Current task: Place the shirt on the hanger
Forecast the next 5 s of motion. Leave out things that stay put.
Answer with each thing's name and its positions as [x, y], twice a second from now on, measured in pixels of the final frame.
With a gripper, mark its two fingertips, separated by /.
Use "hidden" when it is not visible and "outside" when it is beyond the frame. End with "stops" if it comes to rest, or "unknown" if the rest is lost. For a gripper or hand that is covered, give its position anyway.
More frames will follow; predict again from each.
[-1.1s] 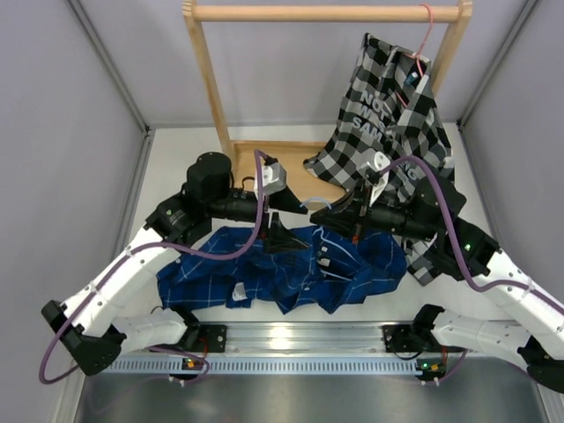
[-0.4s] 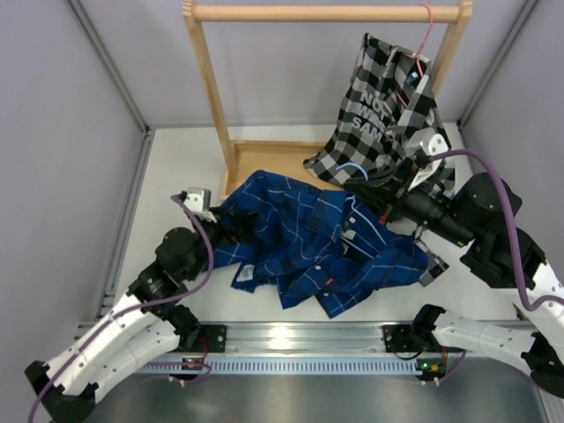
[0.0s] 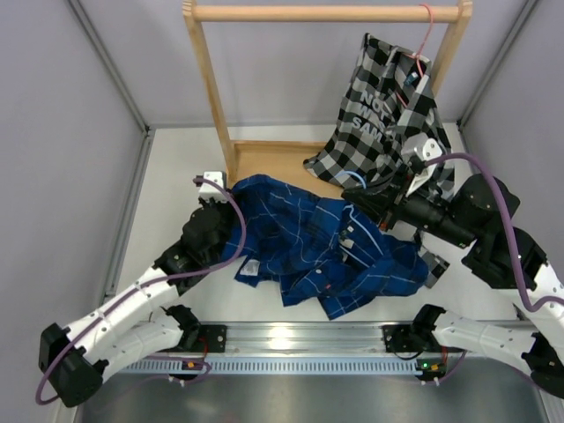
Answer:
blue plaid shirt: [319, 246] [314, 244] [317, 244] [325, 260] [333, 275] [333, 278] [330, 278] [327, 278] [327, 278] [337, 266] [359, 213]
light blue hanger: [352, 222] [351, 224] [348, 214] [351, 230] [354, 249] [352, 251] [345, 255] [340, 259] [338, 254] [352, 230] [393, 150]
robot's left gripper: [239, 193]/[239, 193] [216, 181]/[216, 181] [222, 158]/[253, 165] [308, 202]/[299, 244] [322, 227]/[316, 242] [320, 242]/[320, 243] [315, 246]/[315, 247] [309, 251]/[309, 252] [309, 248]/[309, 248] [316, 205]/[312, 240] [202, 147]/[237, 166]
robot's right gripper: [343, 192]/[343, 191] [362, 199]/[362, 198] [354, 182]/[354, 182] [350, 212]/[350, 211] [353, 233]/[353, 232] [347, 237]/[347, 236] [356, 248]/[358, 224] [387, 286]/[390, 258] [360, 269]/[361, 262] [372, 252]/[372, 251] [409, 180]/[409, 180]

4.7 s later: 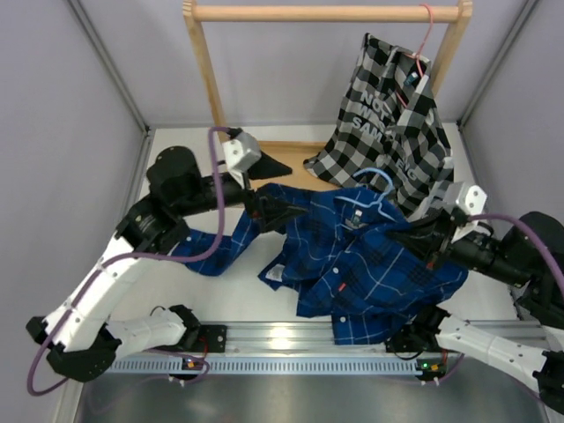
blue plaid shirt: [344, 256] [366, 178] [362, 136] [343, 195] [331, 169] [324, 161] stops
light blue hanger: [363, 214] [404, 101] [379, 46] [322, 128] [321, 78] [321, 62] stops
robot's left gripper: [291, 170]/[305, 206] [175, 166]/[211, 178] [192, 218]/[225, 229] [181, 223]/[214, 231] [172, 220]/[206, 220] [172, 220]/[206, 221] [154, 223]/[188, 215] [151, 224]/[185, 213] [158, 224]/[192, 216] [167, 226]/[200, 222] [169, 226]/[202, 223]
robot's right gripper: [384, 229]/[384, 228] [425, 124]/[426, 123] [381, 79]/[382, 78] [331, 145]/[331, 145] [331, 68]/[331, 68] [315, 78]/[316, 78] [302, 82]/[330, 86] [348, 140]/[388, 135] [397, 211]/[436, 207] [405, 220]/[443, 220] [405, 222]/[443, 222]

